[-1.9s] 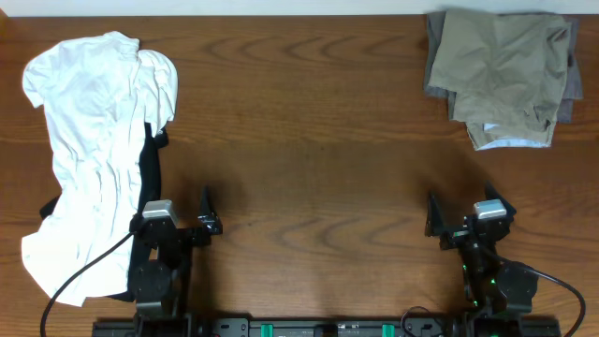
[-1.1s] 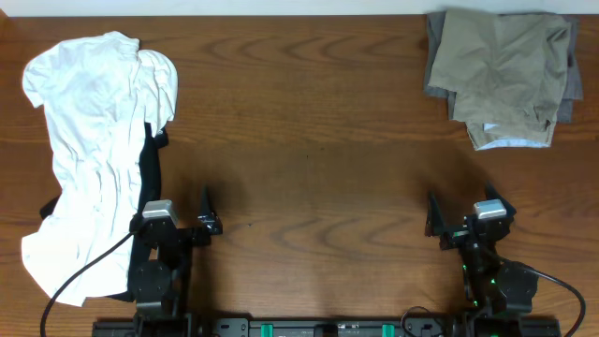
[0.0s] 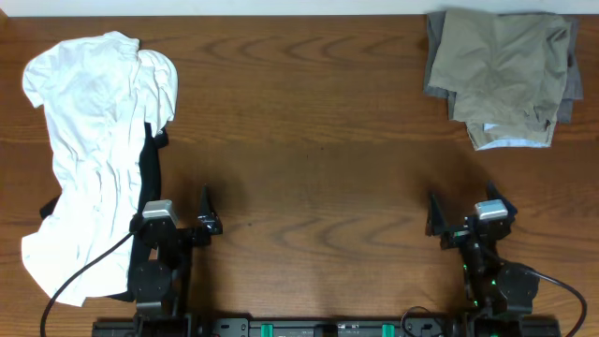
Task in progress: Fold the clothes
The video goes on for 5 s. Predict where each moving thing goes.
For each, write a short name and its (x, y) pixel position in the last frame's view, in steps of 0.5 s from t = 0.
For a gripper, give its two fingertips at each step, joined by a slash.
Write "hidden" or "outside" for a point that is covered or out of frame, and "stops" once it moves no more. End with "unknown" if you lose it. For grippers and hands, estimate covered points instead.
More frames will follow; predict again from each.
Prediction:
robot's left gripper: (159, 191)/(207, 187) (159, 191)/(207, 187) (159, 192)/(206, 186) (158, 181)/(205, 174) (156, 153)/(203, 143) (151, 115)/(200, 107) (148, 81)/(197, 76) (130, 95)/(171, 89) (139, 110)/(168, 106) (146, 118)/(163, 115) (154, 116)/(155, 116)
robot's right gripper: (431, 190)/(484, 181) (435, 185)/(490, 176) (436, 184)/(492, 173) (437, 173)/(494, 160) (425, 135)/(476, 116) (412, 109)/(453, 97) (407, 101)/(446, 89) (406, 105)/(444, 94) (412, 108)/(445, 99) stops

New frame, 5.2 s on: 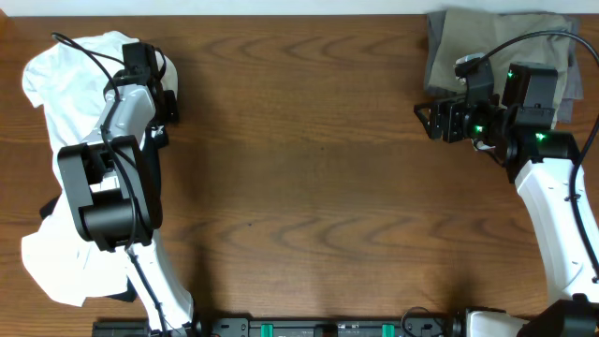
white t-shirt: (95, 164) (100, 161) (130, 151) (167, 139) (215, 137) (230, 140) (279, 153) (291, 157) (292, 164) stops
robot's left gripper: (155, 116)/(156, 116) (156, 61)/(157, 61) (218, 39)/(219, 39) (254, 16)/(255, 16) (317, 42)/(318, 42) (377, 89)/(378, 89) (438, 143)/(439, 143) (420, 134)/(448, 147) (286, 105)/(331, 105) (186, 152)/(228, 137) (173, 186)/(213, 169)
robot's right gripper: (416, 107)/(446, 100) (416, 107)/(446, 100) (415, 107)/(446, 100) (410, 108)/(441, 101) (418, 103)/(449, 96) (471, 93)/(504, 91) (475, 92)/(507, 91) (474, 92)/(507, 90) (468, 96)/(500, 95) (392, 95)/(422, 83) (333, 92)/(358, 78)

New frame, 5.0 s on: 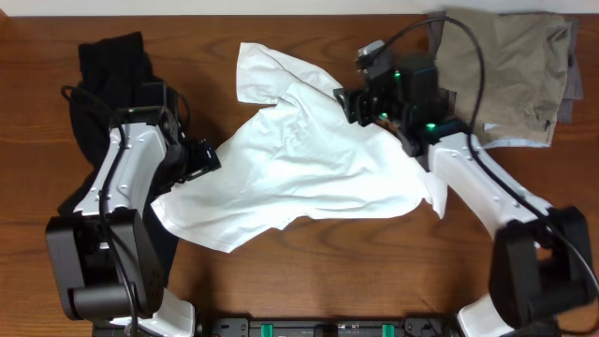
white t-shirt: (292, 164) (292, 164) (292, 164) (307, 171) (323, 182) (323, 182) (323, 182) (323, 181) (323, 181) (327, 178) (343, 168)
robot's right gripper: (333, 92)/(358, 78) (331, 107)/(355, 96) (339, 131)/(361, 121) (375, 158)/(375, 158) (373, 173)/(382, 171) (358, 87)/(381, 78) (364, 95)/(382, 89) (361, 102)/(378, 95) (365, 101)/(369, 100) (385, 93)/(385, 93) (428, 77)/(428, 77)

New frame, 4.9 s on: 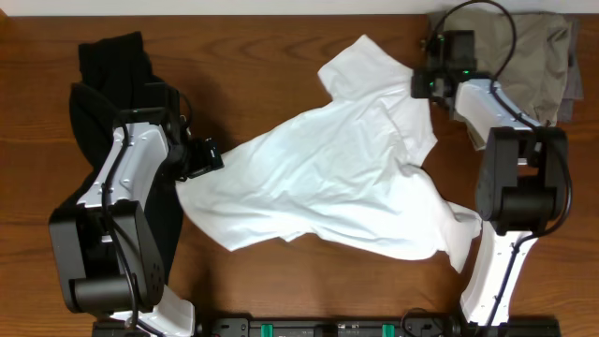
white t-shirt: (342, 169) (348, 164) (348, 164) (349, 163) (347, 162) (351, 160) (351, 160) (348, 155) (331, 129) (317, 109) (316, 117)
robot's left gripper: (177, 180)/(218, 167) (180, 168)/(218, 159) (189, 169)/(215, 164) (200, 154)/(204, 153) (191, 106)/(192, 106) (184, 150)/(209, 143) (187, 150)/(211, 144) (198, 148)/(199, 148) (165, 99)/(165, 99) (124, 55)/(125, 55) (68, 79)/(70, 79)
robot's right gripper: (423, 79)/(423, 79) (432, 76)/(432, 76) (432, 78)/(432, 78) (432, 79)/(432, 79) (434, 74)/(434, 74) (438, 67)/(438, 67) (438, 69)/(438, 69) (438, 67)/(438, 67) (444, 53)/(444, 53) (487, 16)/(487, 16) (545, 19)/(545, 19)

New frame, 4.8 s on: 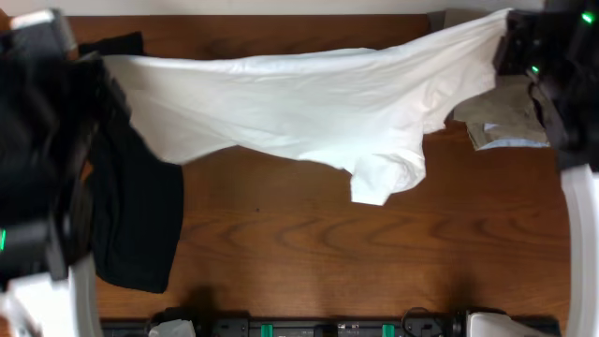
white t-shirt: (313, 104) (320, 137) (328, 170) (314, 153) (308, 154) stops
robot's left gripper: (90, 58)/(92, 58) (43, 116)/(45, 115) (52, 90)/(54, 90) (117, 62)/(118, 61) (157, 71)/(157, 71) (151, 83)/(179, 76) (162, 111)/(193, 102) stops
robot's right gripper: (517, 13)/(517, 13) (595, 49)/(595, 49) (582, 38)/(582, 38) (484, 22)/(484, 22) (415, 44)/(417, 44) (389, 48)/(408, 45) (372, 50)/(397, 43) (359, 63)/(372, 59) (372, 30)/(374, 30) (366, 39)/(383, 35) (364, 52)/(376, 49)

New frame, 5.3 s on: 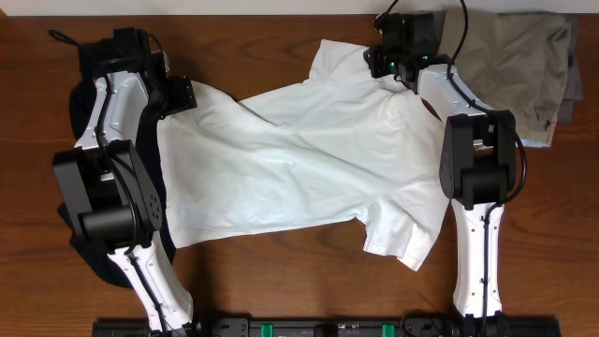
white t-shirt: (309, 157) (311, 153) (315, 143) stops
robot's left gripper: (162, 110)/(193, 101) (162, 110)/(193, 101) (161, 109)/(193, 100) (160, 104)/(192, 96) (129, 79)/(175, 68) (127, 137)/(176, 117) (139, 203)/(185, 180) (163, 234)/(202, 210) (174, 235)/(207, 217) (181, 235)/(204, 216) (183, 243)/(195, 225)
robot's right gripper: (366, 53)/(370, 52) (374, 28)/(374, 28) (405, 9)/(405, 9) (406, 7)/(431, 7) (403, 16)/(441, 18) (397, 66)/(440, 68) (372, 116)/(415, 117) (380, 158)/(421, 165) (368, 198)/(403, 206) (368, 200)/(398, 207) (369, 202)/(398, 210)

